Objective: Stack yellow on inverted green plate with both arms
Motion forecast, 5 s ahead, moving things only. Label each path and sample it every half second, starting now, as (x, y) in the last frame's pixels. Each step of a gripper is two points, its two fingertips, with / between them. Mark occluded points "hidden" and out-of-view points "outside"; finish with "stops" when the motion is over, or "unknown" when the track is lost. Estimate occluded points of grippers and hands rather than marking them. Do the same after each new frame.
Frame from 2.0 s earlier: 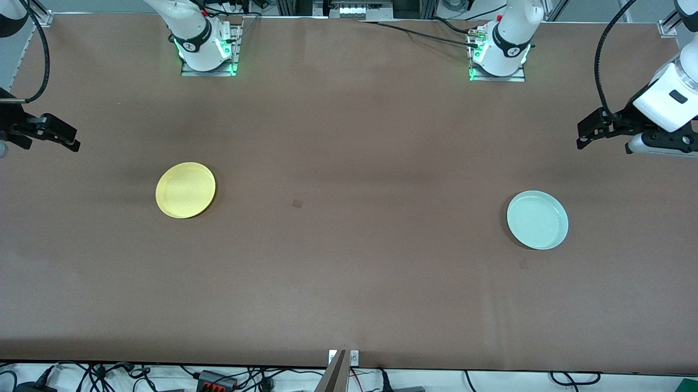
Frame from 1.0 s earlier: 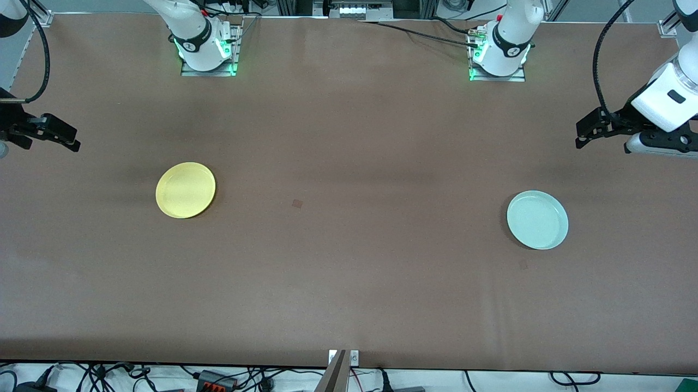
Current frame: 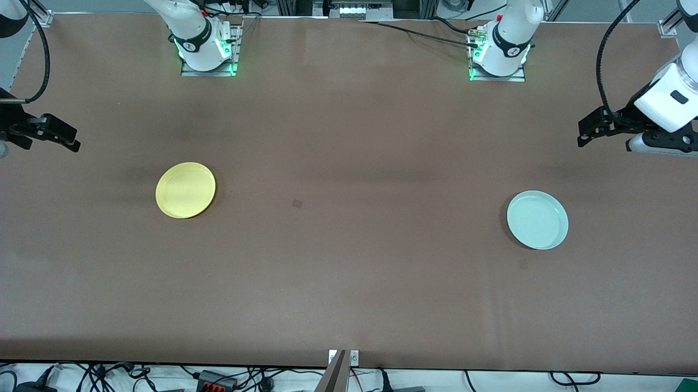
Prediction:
pale green plate: (538, 220) (538, 220) (538, 220) (538, 220) (538, 220) (538, 220) (535, 220) (531, 221) (527, 221) (495, 219) (451, 207)
robot's left gripper: (580, 143)/(625, 147) (576, 162)/(618, 165) (587, 180)/(625, 181) (580, 204)/(614, 207) (572, 213)/(601, 215) (561, 217)/(579, 219) (561, 220)/(569, 221) (568, 227)/(569, 227) (563, 223)/(564, 223) (530, 218)/(531, 218) (476, 197)/(477, 197)
robot's right gripper: (31, 146)/(76, 148) (32, 146)/(76, 148) (36, 146)/(80, 148) (42, 145)/(86, 146) (50, 149)/(93, 149) (58, 153)/(100, 154) (71, 164)/(110, 164) (94, 176)/(129, 178) (114, 182)/(146, 184) (129, 184)/(155, 187) (143, 185)/(165, 188)

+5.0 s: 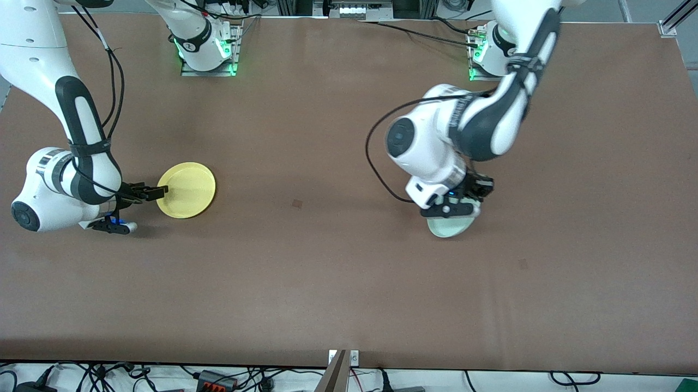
yellow plate: (185, 189) (185, 189) (190, 189) (185, 193) (176, 196) (195, 197) stops
pale green plate: (453, 208) (426, 199) (420, 193) (417, 188) (409, 192) (388, 194) (379, 199) (375, 202) (382, 204) (384, 206) (395, 210)
robot's left gripper: (480, 198)/(481, 198) (443, 185)/(444, 185) (435, 177)/(435, 176) (424, 171)/(428, 168) (389, 182)/(410, 173) (368, 190)/(392, 183) (357, 195)/(384, 188) (351, 199)/(379, 190) (355, 200)/(382, 191) (356, 200)/(383, 190) (361, 192)/(390, 183)
robot's right gripper: (143, 185)/(165, 188) (151, 186)/(167, 188) (161, 183)/(165, 184) (155, 185)/(156, 185) (142, 190)/(142, 190) (166, 192)/(166, 192) stops

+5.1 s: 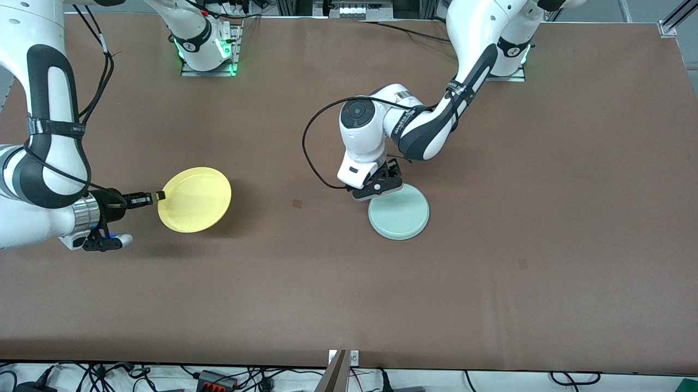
yellow plate: (194, 199) (206, 201) (253, 206) (323, 215) (371, 217) (389, 213) (395, 211) stops
robot's left gripper: (360, 191)/(389, 182) (398, 203)/(431, 197) (468, 197)/(508, 196) (547, 193)/(587, 198) (586, 162)/(629, 169) (574, 147)/(617, 152) stops
robot's right gripper: (162, 194)/(162, 194) (164, 195)/(165, 195) (219, 198)/(219, 198) (294, 200)/(294, 201) (344, 200)/(345, 201) (366, 196)/(366, 196) (369, 193)/(370, 193) (372, 193)/(372, 193) (362, 192)/(377, 198) (268, 198)/(301, 203) (163, 204)/(199, 207)

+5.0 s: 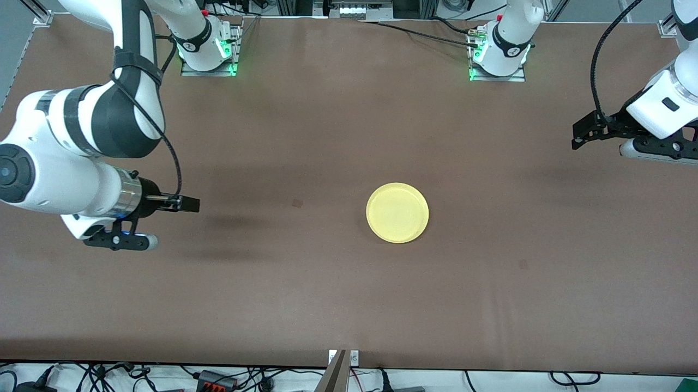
robot's right gripper: (160, 204)/(196, 207) (122, 207)/(162, 212) (54, 192)/(97, 199) (16, 174)/(62, 179) (14, 162)/(61, 166) (31, 145)/(76, 149) stops

